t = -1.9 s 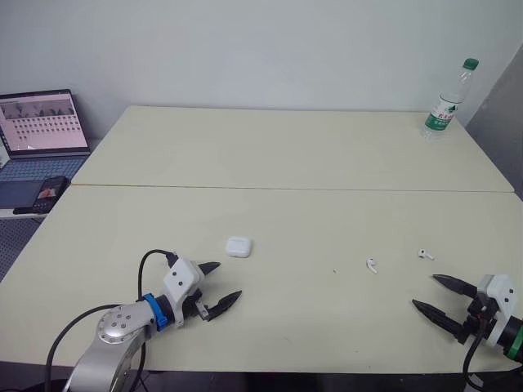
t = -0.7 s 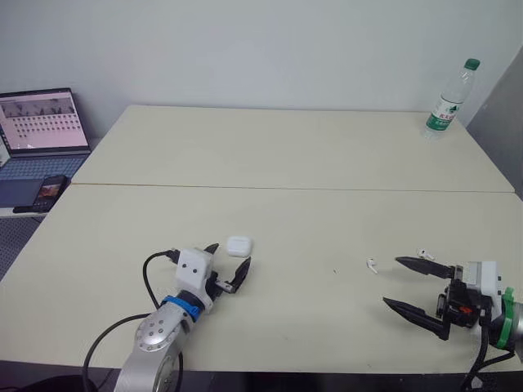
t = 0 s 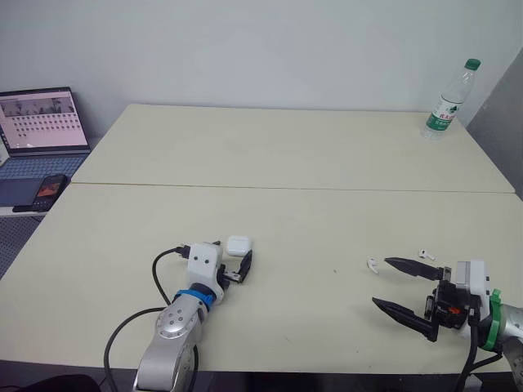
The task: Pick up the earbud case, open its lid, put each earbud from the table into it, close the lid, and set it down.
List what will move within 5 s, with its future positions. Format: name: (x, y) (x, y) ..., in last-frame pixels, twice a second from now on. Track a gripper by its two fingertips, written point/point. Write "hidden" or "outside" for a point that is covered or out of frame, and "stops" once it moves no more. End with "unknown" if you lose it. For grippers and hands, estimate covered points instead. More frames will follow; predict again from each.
white earbud case: (239, 247) (239, 232) (239, 229) (239, 229) (239, 229) (239, 229) (241, 224) (243, 221) (243, 221) (245, 222) (271, 198)
left gripper: (220, 241)/(252, 250) (221, 240)/(232, 243) (209, 230)/(228, 242) (229, 219)/(242, 245) (238, 216)/(247, 246) (226, 212)/(236, 239) (231, 209)/(242, 236) (238, 206)/(248, 234) (241, 207)/(252, 234) (243, 210)/(254, 232) (269, 186)/(283, 207)
right gripper: (384, 260)/(372, 298) (384, 257)/(370, 295) (383, 257)/(369, 295) (382, 252)/(367, 289) (382, 252)/(364, 287) (380, 250)/(362, 285) (380, 250)/(362, 286) (381, 250)/(362, 286) (380, 248)/(361, 283) (381, 249)/(363, 284) (382, 222)/(360, 246)

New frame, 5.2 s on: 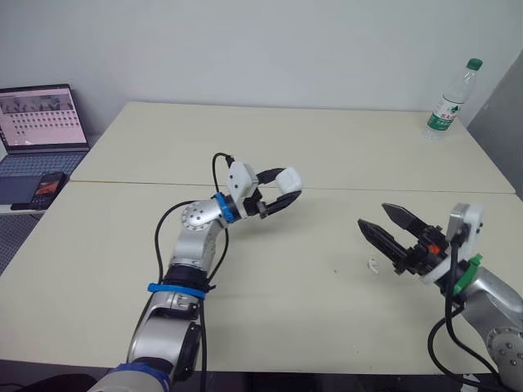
white earbud case: (288, 181) (310, 187) (329, 192) (338, 194) (345, 204) (342, 242) (334, 251) (330, 252) (327, 252) stops
left gripper: (286, 169)/(302, 191) (307, 173)/(322, 200) (324, 179)/(337, 211) (320, 192)/(332, 228) (318, 206)/(328, 243) (318, 224)/(325, 253) (320, 237)/(324, 265) (319, 240)/(324, 263) (318, 243)/(323, 261) stops
right gripper: (382, 204)/(358, 220) (352, 200)/(338, 204) (330, 196)/(325, 192) (339, 199)/(336, 195) (349, 207)/(344, 207) (352, 235)/(342, 248) (343, 241)/(335, 258) (339, 242)/(331, 259) (335, 243)/(327, 260) (333, 235)/(325, 256) (337, 224)/(328, 247)

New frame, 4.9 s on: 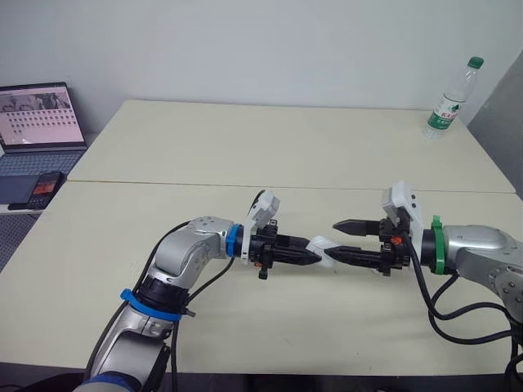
white earbud case: (324, 252) (319, 243) (302, 218) (302, 209) (300, 206) (294, 215) (287, 228) (286, 235) (288, 235) (291, 231) (293, 228)
white earbud: (372, 265) (372, 265) hidden (372, 265) (382, 281) (401, 297) (413, 305) (415, 306) (415, 306) (415, 306) hidden
left gripper: (316, 244)/(322, 259) (311, 241)/(315, 255) (296, 218)/(302, 228) (296, 210)/(304, 219) (295, 208)/(302, 217) (288, 216)/(295, 226) (281, 228)/(287, 239) (280, 235)/(287, 246) (283, 235)/(289, 247) (285, 231)/(292, 243) (287, 228)/(294, 239)
right gripper: (333, 226)/(324, 251) (357, 214)/(344, 234) (383, 250)/(363, 262) (380, 255)/(361, 264) (383, 273)/(375, 282) (396, 291)/(397, 301) (406, 288)/(414, 313) (412, 284)/(419, 318) (414, 291)/(416, 314) (412, 300)/(410, 306) (394, 283)/(392, 287)

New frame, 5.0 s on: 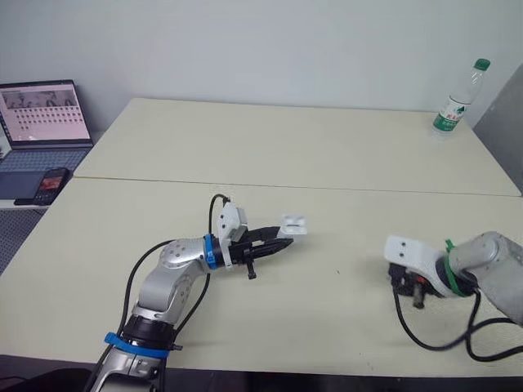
white earbud case: (293, 228) (315, 196) (324, 188) (332, 180) (336, 176) (335, 177) (333, 184) (326, 194) (320, 205) stops
white earbud: hidden (354, 201) (348, 189) (341, 178) (335, 173) (331, 178) (328, 185) (322, 196) (316, 206) stops
white earbud: hidden (426, 255) hidden hidden hidden hidden (426, 255) (426, 255) (426, 255) (430, 275) (436, 300)
left gripper: (287, 228)/(294, 239) (311, 198)/(320, 206) (319, 191)/(329, 199) (327, 184)/(338, 192) (332, 180)/(343, 188) (329, 181)/(340, 190) (325, 187)/(336, 195) (319, 196)/(329, 205) (313, 205)/(322, 214) stops
right gripper: (394, 283)/(392, 287) (355, 190)/(349, 196) (350, 180)/(345, 184) (345, 170)/(340, 172) (341, 166)/(334, 167) (360, 168)/(345, 173) (397, 180)/(376, 190) (409, 212)/(395, 220) (422, 244)/(415, 251) (426, 270)/(426, 279) (428, 295)/(434, 305)

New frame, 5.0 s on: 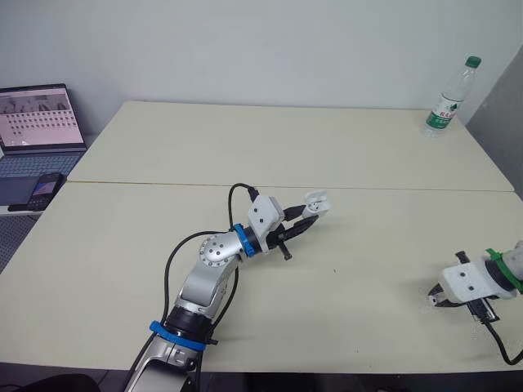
white earbud case: (316, 205) (315, 207) (315, 207) (317, 199) (318, 190) (320, 189) (323, 187) (331, 198) (343, 217) (343, 233) (324, 237)
white earbud: (312, 207) (311, 209) (311, 210) (313, 200) (314, 191) (316, 189) (319, 188) (325, 197) (335, 215) hidden hidden
white earbud: (436, 300) (439, 302) (439, 302) (399, 234) (360, 165) (348, 171) (336, 178) (339, 194) (351, 216) hidden hidden
left gripper: (311, 205)/(319, 216) (309, 207)/(318, 217) (310, 207)/(318, 218) (311, 200)/(319, 209) (311, 192)/(320, 201) (314, 191)/(323, 199) (317, 189)/(326, 198) (323, 199)/(333, 209) (332, 215)/(342, 230) (333, 229)/(342, 243) (318, 234)/(326, 243)
right gripper: (428, 295)/(434, 305) (431, 282)/(444, 323) (435, 294)/(436, 314) (397, 228)/(394, 240) (360, 162)/(353, 167) (349, 167)/(342, 173) (338, 173)/(331, 180) (342, 182)/(335, 188) (355, 192)/(351, 197) (357, 213)/(353, 217) (371, 219)/(367, 222)

